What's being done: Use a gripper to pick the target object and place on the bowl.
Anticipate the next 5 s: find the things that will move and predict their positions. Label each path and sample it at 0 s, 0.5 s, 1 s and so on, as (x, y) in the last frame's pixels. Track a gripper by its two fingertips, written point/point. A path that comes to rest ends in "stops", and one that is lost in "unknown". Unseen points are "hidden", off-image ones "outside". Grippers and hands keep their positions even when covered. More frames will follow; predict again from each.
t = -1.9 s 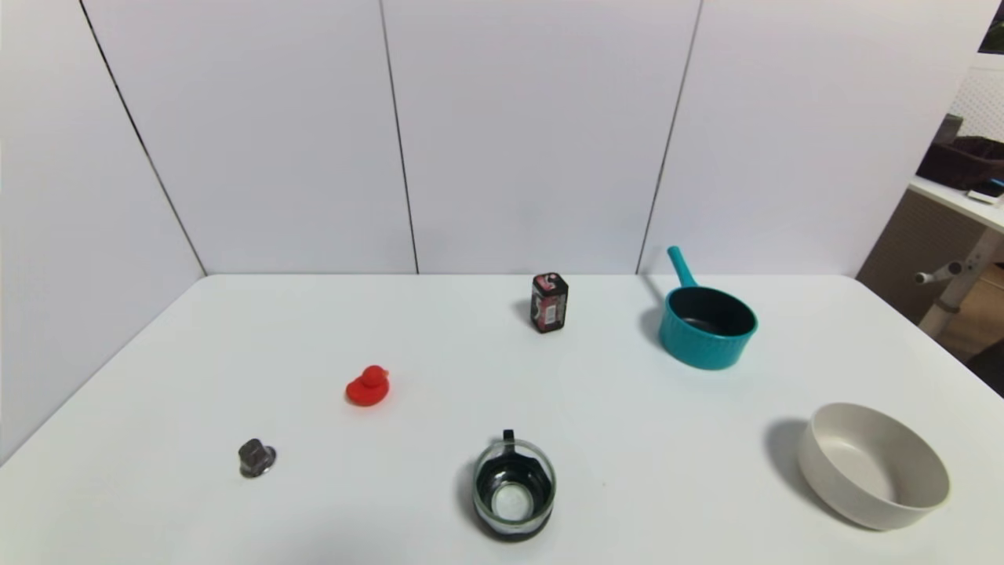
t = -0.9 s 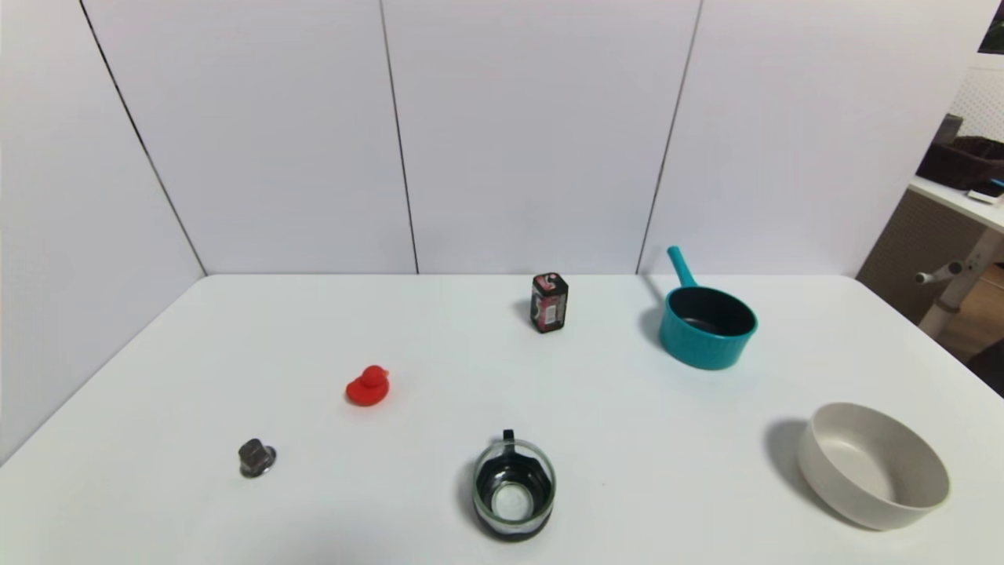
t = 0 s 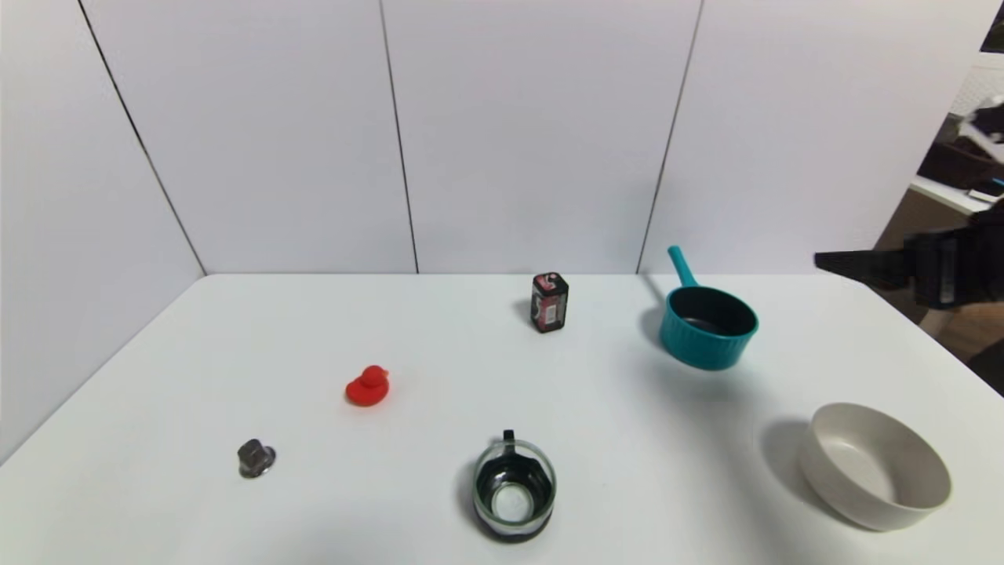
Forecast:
teal saucepan: (706, 322) (706, 322) (706, 322) (706, 322) (708, 322) (712, 324) (716, 326) (719, 322) (741, 290) (839, 283) (901, 315)
robot's right gripper: (816, 265)/(906, 244) (710, 298)/(762, 265) (705, 327)/(744, 290) (700, 353)/(729, 309) (702, 380)/(716, 327) (698, 383)/(707, 333) (702, 357)/(703, 351) (703, 352)/(704, 349) (725, 317)/(726, 314) (824, 300)/(825, 296) (930, 383)/(931, 379)

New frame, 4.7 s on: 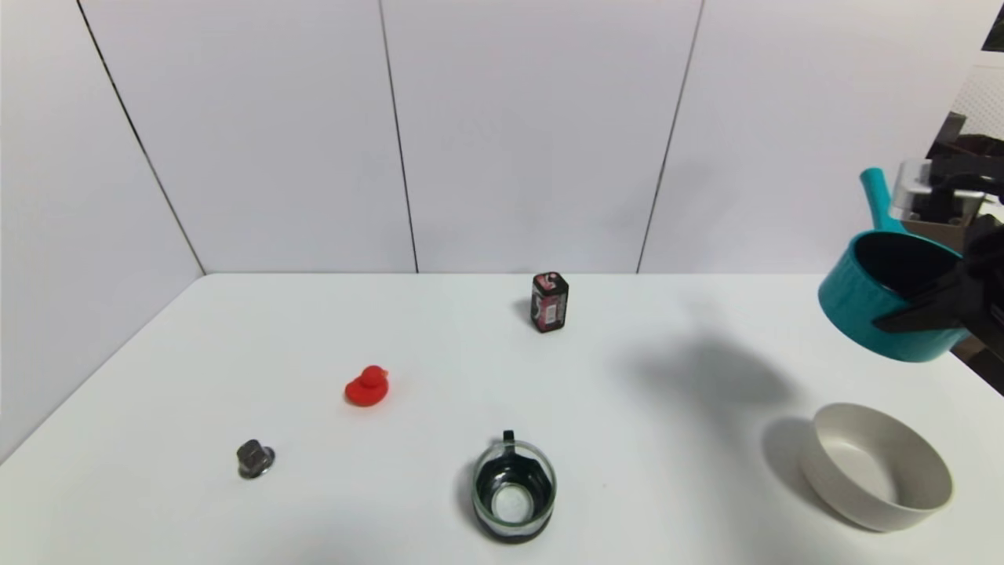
teal saucepan: (896, 287) (905, 340) (915, 392) (894, 400) (886, 412) (888, 421) (891, 424) stops
robot's right gripper: (885, 326)/(885, 322) (942, 429)/(943, 425) (906, 436)/(907, 431) (882, 443)/(883, 438) (881, 457)/(881, 453) (883, 468)/(884, 464) (881, 479)/(882, 452) (884, 471)/(891, 405) (958, 409)/(992, 325) outside outside

